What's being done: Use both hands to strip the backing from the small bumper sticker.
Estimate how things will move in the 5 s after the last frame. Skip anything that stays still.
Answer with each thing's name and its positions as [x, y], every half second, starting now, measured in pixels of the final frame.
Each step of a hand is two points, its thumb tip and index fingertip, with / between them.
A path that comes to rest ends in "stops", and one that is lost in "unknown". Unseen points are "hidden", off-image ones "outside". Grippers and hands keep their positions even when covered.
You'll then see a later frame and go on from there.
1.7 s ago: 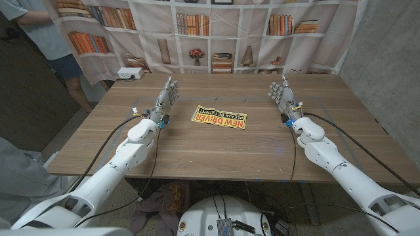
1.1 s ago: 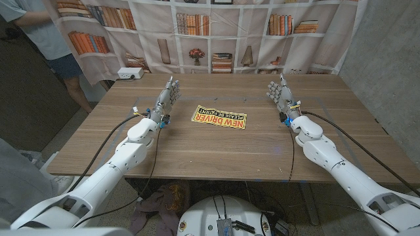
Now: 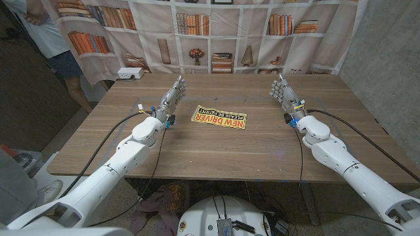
left robot hand: [180, 76]/[184, 80] [180, 77]/[182, 81] [179, 78]/[180, 81] [180, 80]/[178, 78] [182, 82]/[176, 74] [184, 84]/[174, 69] [187, 86]/[177, 67] [189, 88]/[180, 65] [190, 92]/[182, 66] [189, 98]/[183, 71] [188, 103]/[185, 77]

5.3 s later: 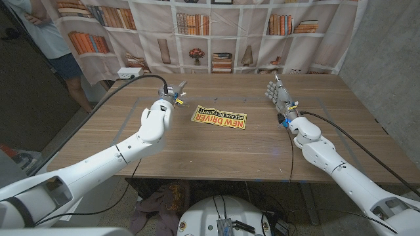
left robot hand: [188, 106]/[186, 82] [190, 111]/[189, 87] [191, 113]/[190, 90] [192, 114]/[191, 92] [192, 115]/[193, 93] [192, 116]/[194, 95] [192, 116]/[195, 97] [193, 117]/[197, 99] [193, 117]/[198, 101] stops

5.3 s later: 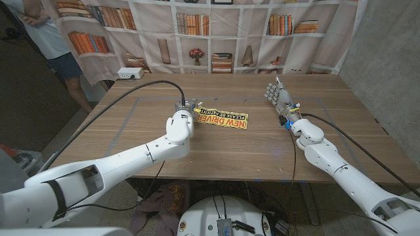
yellow bumper sticker: [220, 117] [208, 128] [195, 138] [215, 136] [228, 130] [240, 118] [243, 110] [245, 102] [245, 99] [244, 97] [243, 96]
left robot hand: [195, 117]/[201, 104] [197, 117]/[202, 106] [198, 117]/[203, 108] [199, 117]/[203, 108] [204, 117]/[205, 112] [213, 113]/[215, 106] [218, 107]/[219, 101] [222, 101]/[223, 95] [222, 97]/[223, 91] [223, 94]/[223, 89] [223, 93]/[222, 87]
right robot hand: [277, 77]/[269, 84] [278, 77]/[270, 84] [279, 77]/[271, 84] [280, 77]/[271, 84] [282, 77]/[272, 83] [282, 75]/[273, 83] [280, 75]/[272, 82] [278, 74]/[271, 81] [272, 75]/[267, 81] [267, 75]/[265, 81] [262, 76]/[262, 79]

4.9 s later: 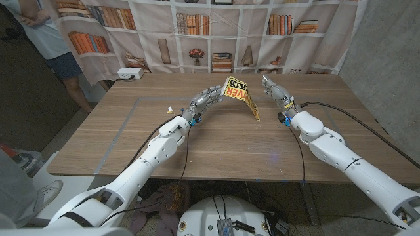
right robot hand: [264, 76]/[263, 80] [257, 77]/[259, 76] [251, 75]/[253, 70] [245, 75]/[248, 70] [241, 75]/[242, 70] [238, 76]/[239, 71] [238, 77]/[239, 73] [239, 78]/[240, 73] [237, 79]/[240, 75] stops

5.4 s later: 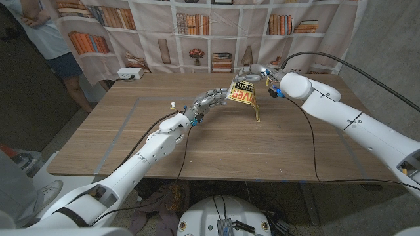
right robot hand: [234, 80]/[237, 76] [234, 81]/[236, 77] [234, 81]/[236, 77] [234, 81]/[237, 77] [236, 81]/[238, 77] [237, 81]/[239, 77] [238, 82]/[240, 77] [239, 83]/[240, 78] [240, 83]/[240, 78] [241, 82]/[241, 78] [245, 81]/[244, 78]

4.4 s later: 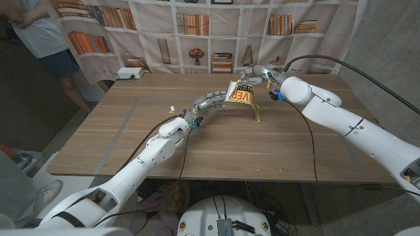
right robot hand: [241, 83]/[240, 79] [244, 81]/[243, 78] [245, 80]/[244, 77] [243, 80]/[242, 77] [239, 83]/[238, 79] [236, 85]/[235, 81] [233, 86]/[233, 82] [232, 87]/[232, 83] [230, 87]/[231, 82] stops

